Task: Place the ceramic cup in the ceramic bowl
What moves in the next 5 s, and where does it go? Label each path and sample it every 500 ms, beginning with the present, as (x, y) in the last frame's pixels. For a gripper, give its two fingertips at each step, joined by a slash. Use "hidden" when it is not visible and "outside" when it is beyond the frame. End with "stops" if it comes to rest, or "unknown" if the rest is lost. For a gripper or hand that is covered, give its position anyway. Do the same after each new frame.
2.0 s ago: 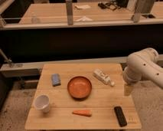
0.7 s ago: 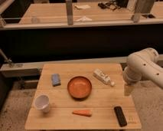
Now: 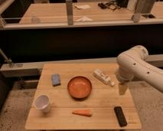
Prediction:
robot's right gripper: (120, 94)/(114, 75) (117, 93)/(109, 75) (115, 93)/(105, 75) (108, 92)/(95, 76) (99, 91)/(85, 77) (92, 91)/(77, 78) (85, 91)/(68, 80) (79, 91)/(62, 82) (74, 92)/(55, 85) (70, 94)/(50, 90) (69, 95)/(49, 93)

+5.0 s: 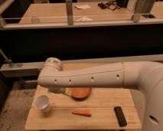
white ceramic cup: (42, 103) (42, 103) (42, 103) (42, 103) (42, 103) (42, 103) (42, 104) (43, 105) (45, 107) (49, 102) (55, 95)
robot's right gripper: (69, 95)/(49, 93) (68, 97)/(48, 96) (67, 99)/(47, 99) (65, 100)/(47, 101) (64, 101)/(46, 103) (63, 102)/(44, 105) (60, 103)/(44, 106) (58, 104)/(44, 108) (55, 105)/(47, 107) (56, 100)/(52, 101) (61, 93)/(60, 93)

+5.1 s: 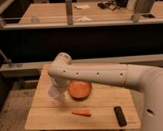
white ceramic cup: (56, 93) (62, 90) (67, 88) (71, 88) (74, 87) (76, 87) (77, 86) (78, 86) (80, 91) stops
robot's right gripper: (62, 92)/(61, 92) (68, 89)/(67, 89) (73, 88)/(72, 88) (79, 88)/(74, 88) (82, 87)/(77, 87) (84, 87)/(77, 87) (86, 87)/(77, 86) (87, 87)/(78, 86) (88, 87)/(78, 86) (88, 87)/(78, 86) (90, 88)/(77, 85)

